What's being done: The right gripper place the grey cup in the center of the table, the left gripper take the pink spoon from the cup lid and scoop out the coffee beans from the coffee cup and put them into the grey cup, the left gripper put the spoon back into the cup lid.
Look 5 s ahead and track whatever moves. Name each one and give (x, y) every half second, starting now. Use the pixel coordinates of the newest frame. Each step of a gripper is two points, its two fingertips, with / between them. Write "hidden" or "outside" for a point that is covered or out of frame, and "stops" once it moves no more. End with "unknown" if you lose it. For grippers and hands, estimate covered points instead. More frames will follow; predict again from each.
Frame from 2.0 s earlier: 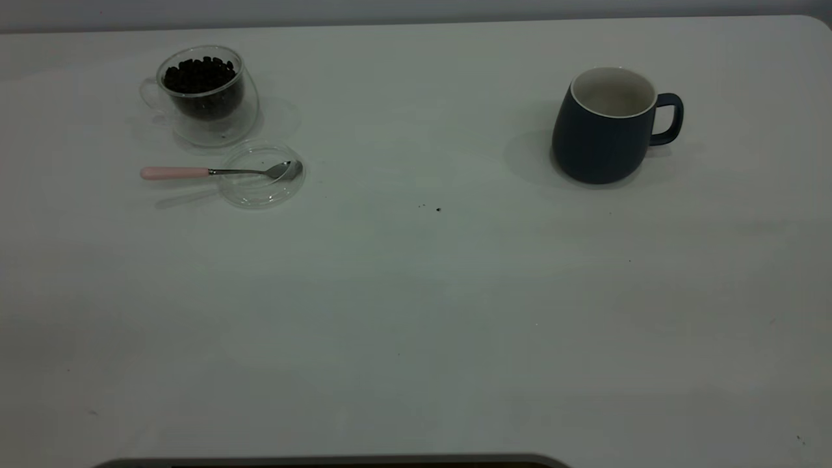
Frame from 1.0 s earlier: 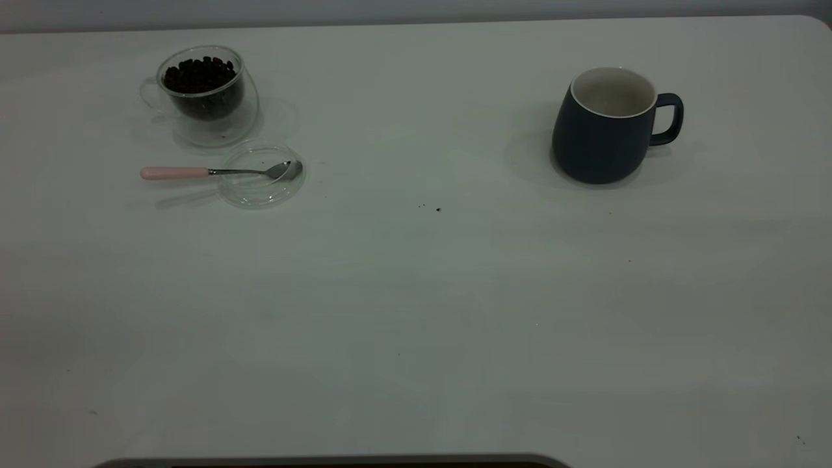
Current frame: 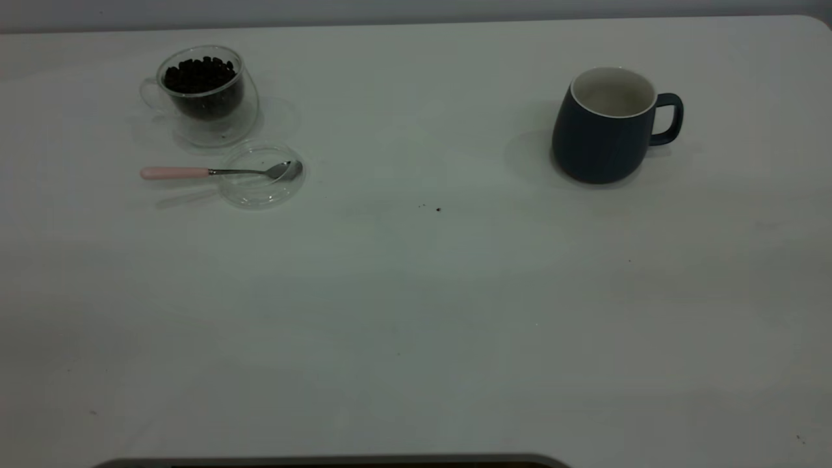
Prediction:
dark grey mug: (611, 126) (611, 126) (611, 126) (611, 126) (594, 126) (493, 132) (432, 138) stops
robot's right gripper: outside outside outside (728, 107)/(745, 60) (659, 131)/(666, 83) (540, 141)/(550, 94) (450, 120)/(471, 73) outside outside outside outside

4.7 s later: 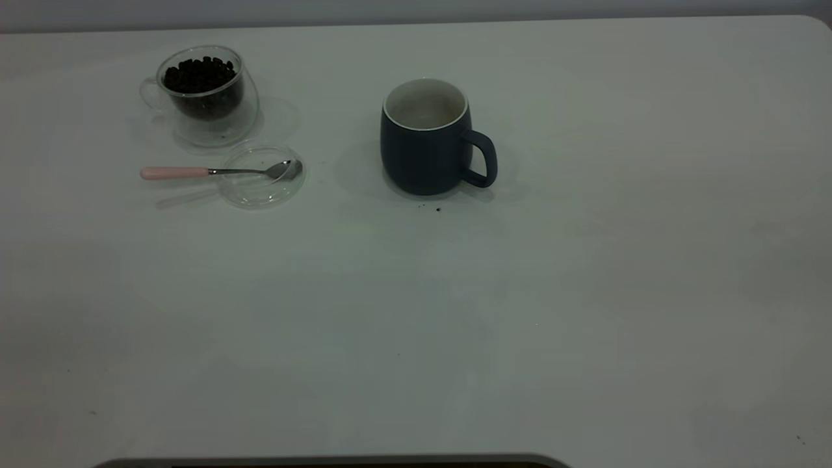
robot's left gripper: outside outside outside outside outside outside outside outside outside outside (40, 153)/(53, 106)

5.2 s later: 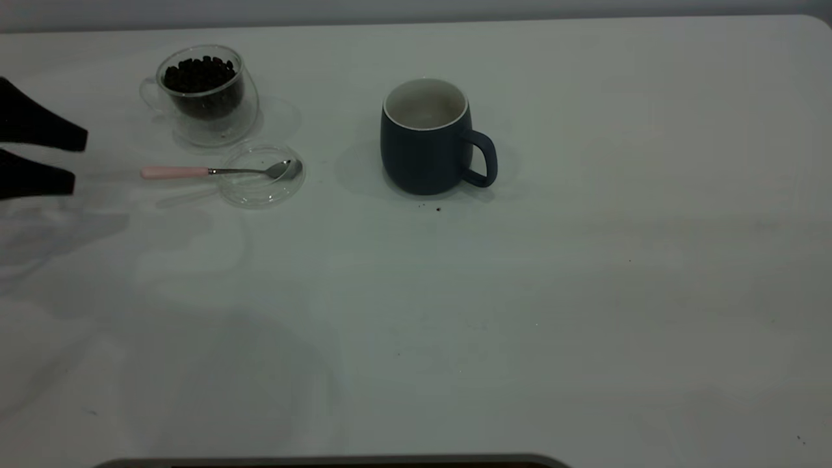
pink-handled spoon: (220, 172) (220, 172) (220, 171) (222, 169) (224, 167) (216, 159) (175, 115) (116, 43) (114, 36) (140, 60) (149, 69)
robot's left gripper: (63, 184)/(75, 141) (101, 190)/(113, 154) (149, 188)/(162, 152) (165, 187)/(176, 154) (170, 175)/(176, 154) (170, 167)/(172, 159) (115, 138)/(118, 131) outside (50, 23)/(56, 20) (88, 56)/(93, 53) (99, 69)/(104, 63)

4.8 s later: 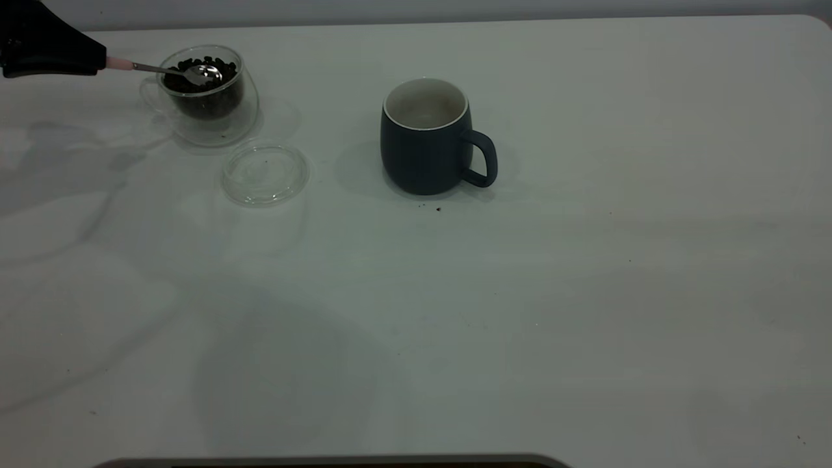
pink-handled spoon: (151, 68) (147, 71) (144, 74) (141, 77) (139, 62) (136, 44) (144, 31) (193, 33) (273, 37) (337, 48) (350, 66)
robot's left gripper: (91, 57)/(96, 53) (105, 77)/(110, 70) (77, 74)/(81, 66) (84, 81)/(86, 72) (84, 71)/(85, 62) (73, 49)/(72, 39) (72, 42)/(71, 31) (133, 42)/(132, 31) (221, 42)/(221, 31) (282, 51)/(283, 41) (300, 66)/(303, 57)

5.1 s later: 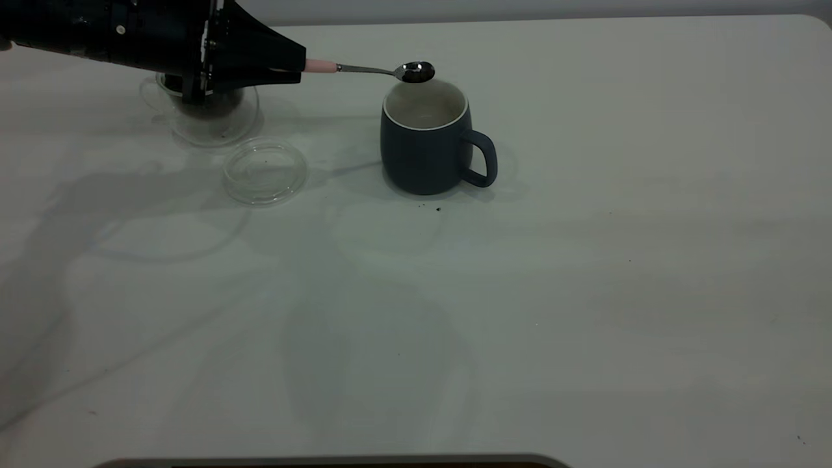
pink-handled spoon: (351, 69) (349, 72) (352, 57) (266, 65) (179, 94) (153, 130) (170, 153) (201, 163) (221, 168) (226, 172) (227, 175)
robot's left gripper: (299, 68)/(302, 59) (297, 69)/(299, 66) (293, 58)/(294, 55) (206, 65)/(207, 59) (98, 103)/(98, 96) (85, 138)/(85, 130) (94, 159)/(96, 151) (143, 160)/(146, 153) (171, 171)/(174, 164) (163, 183)/(179, 156) (114, 152)/(132, 129)

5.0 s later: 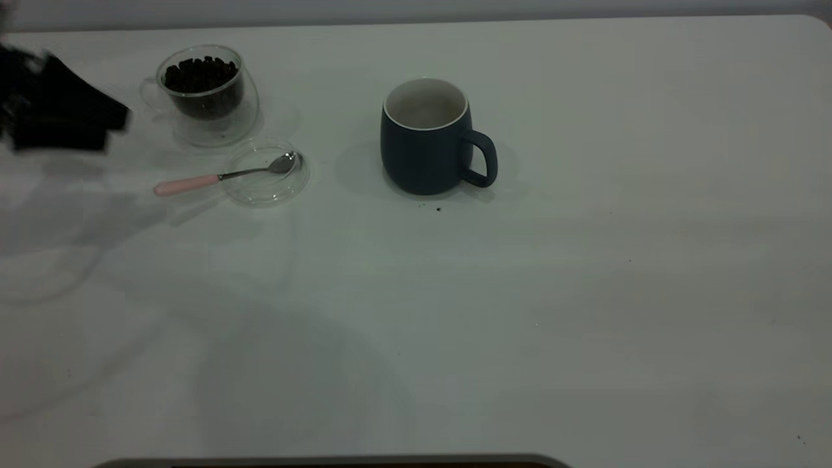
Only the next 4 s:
robot's left gripper: (102, 140)/(120, 119) outside outside outside outside outside outside outside outside

